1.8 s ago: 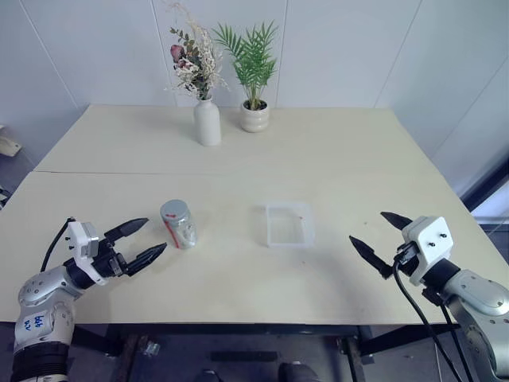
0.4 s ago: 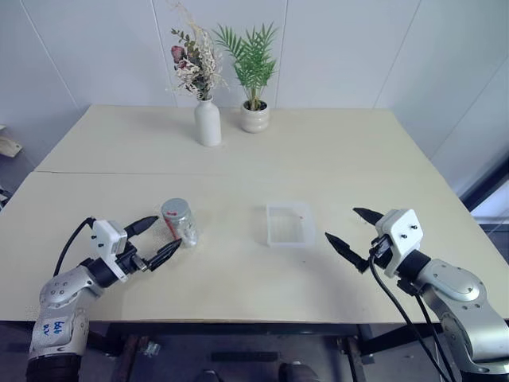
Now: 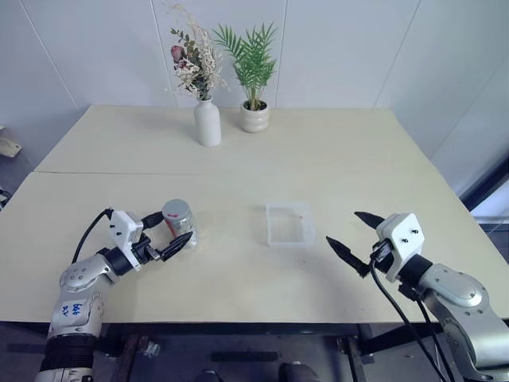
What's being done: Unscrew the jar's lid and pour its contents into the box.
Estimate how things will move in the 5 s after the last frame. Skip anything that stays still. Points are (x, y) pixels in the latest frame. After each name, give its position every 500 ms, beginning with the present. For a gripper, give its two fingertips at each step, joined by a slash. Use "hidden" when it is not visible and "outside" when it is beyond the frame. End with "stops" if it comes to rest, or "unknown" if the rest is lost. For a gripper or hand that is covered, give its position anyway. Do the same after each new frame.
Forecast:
clear jar: (180, 225) (181, 224) (185, 214) (210, 195) (239, 203) (259, 208) (261, 208) (263, 208) (264, 214) (265, 222) (265, 223)
silver jar lid with red mark: (176, 210) (177, 210) (182, 199) (207, 177) (237, 185) (259, 190) (262, 191) (264, 191) (264, 196) (265, 204) (265, 205)
left gripper: (172, 210)/(193, 232) (179, 206)/(200, 227) (186, 200)/(201, 214) (211, 185)/(224, 197) (242, 191)/(252, 208) (262, 196)/(269, 215) (264, 197)/(270, 216) (266, 197)/(272, 216) (266, 202)/(271, 223) (268, 209)/(273, 232) (269, 211)/(274, 234)
right gripper: (354, 213)/(326, 236) (361, 213)/(332, 236) (361, 201)/(330, 224) (333, 171)/(300, 194) (297, 163)/(264, 185) (274, 165)/(242, 185) (271, 168)/(241, 187) (267, 170)/(240, 189) (258, 179)/(241, 198) (252, 187)/(242, 213) (249, 188)/(241, 223)

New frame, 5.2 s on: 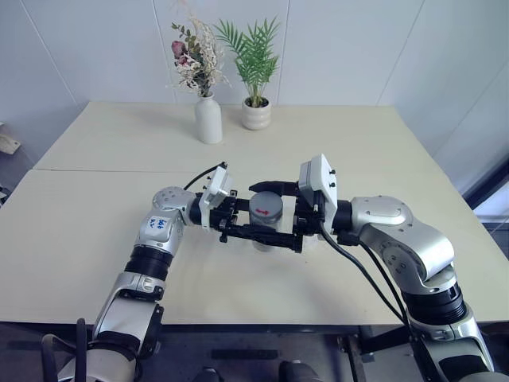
right gripper: (248, 188)/(241, 226) (250, 181)/(239, 222) (247, 180)/(235, 219) (258, 181)/(246, 220) (277, 181)/(263, 220) (265, 183)/(253, 222) (245, 185)/(234, 224) (254, 183)/(242, 222) (263, 185)/(252, 224) (278, 188)/(264, 227) (298, 193)/(283, 230)

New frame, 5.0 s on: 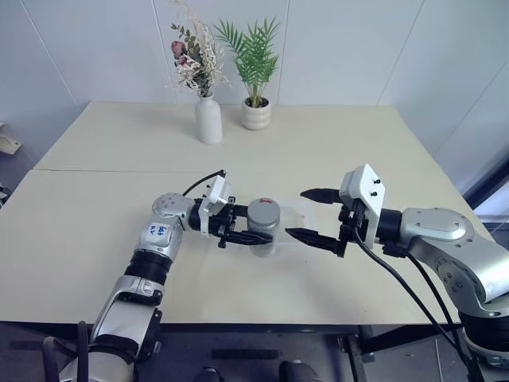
clear jar: (263, 229) (267, 227) (271, 225) (273, 224) (271, 225) (270, 224) (270, 224) (267, 225) (265, 225) (267, 226) (270, 224)
silver jar lid with red mark: (263, 212) (267, 209) (271, 207) (273, 207) (272, 208) (270, 207) (270, 207) (268, 207) (266, 208) (267, 208) (271, 206)
left gripper: (266, 215)/(273, 240) (271, 213)/(276, 237) (275, 211)/(280, 235) (277, 211)/(282, 235) (275, 212)/(281, 236) (274, 212)/(279, 236) (274, 212)/(279, 236) (271, 211)/(277, 235) (269, 211)/(276, 235) (271, 211)/(277, 235) (274, 209)/(280, 233)
right gripper: (300, 193)/(285, 230) (273, 183)/(258, 220) (257, 178)/(242, 216) (257, 178)/(242, 215) (265, 180)/(249, 217) (272, 182)/(257, 220) (276, 184)/(260, 221) (284, 187)/(269, 225) (293, 190)/(278, 227) (286, 188)/(270, 226) (270, 182)/(254, 219)

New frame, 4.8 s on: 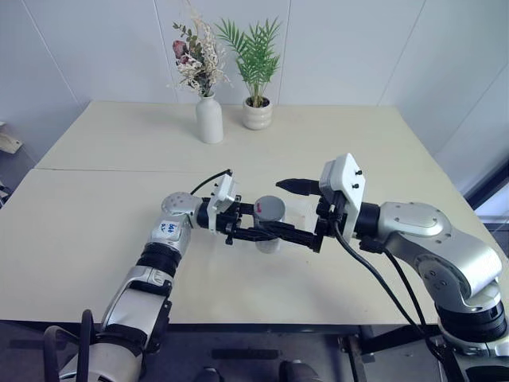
right gripper: (275, 184)/(259, 223) (264, 180)/(248, 216) (264, 179)/(248, 216) (273, 180)/(257, 216) (272, 181)/(257, 218) (271, 182)/(255, 219) (268, 181)/(253, 218) (266, 182)/(252, 214) (261, 187)/(251, 213) (262, 188)/(253, 214) (263, 188)/(255, 215)

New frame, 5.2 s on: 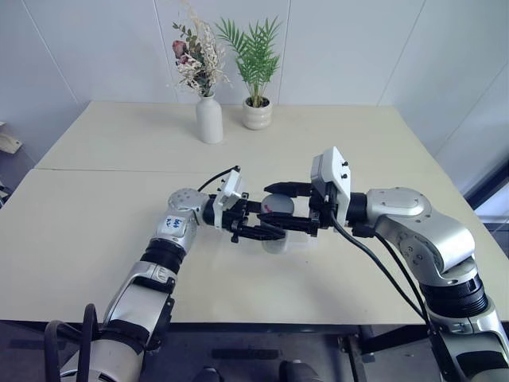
clear jar: (276, 225) (274, 224) (274, 222) (274, 220) (274, 218) (274, 216) (274, 214) (273, 211) (271, 211) (266, 213) (267, 215)
silver jar lid with red mark: (278, 207) (277, 205) (275, 203) (274, 201) (274, 198) (274, 195) (274, 193) (273, 190) (271, 190) (266, 193) (266, 195)
left gripper: (280, 212)/(285, 236) (279, 210)/(285, 235) (278, 208)/(283, 232) (277, 207)/(283, 231) (277, 204)/(284, 228) (277, 201)/(284, 226) (276, 200)/(284, 225) (275, 197)/(283, 222) (273, 196)/(281, 222) (269, 199)/(277, 224) (269, 200)/(277, 226)
right gripper: (263, 189)/(256, 216) (261, 188)/(256, 215) (259, 185)/(254, 213) (258, 184)/(254, 211) (258, 181)/(254, 208) (256, 177)/(254, 206) (254, 176)/(254, 205) (254, 173)/(254, 202) (251, 173)/(253, 201) (247, 177)/(248, 205) (247, 178)/(248, 207)

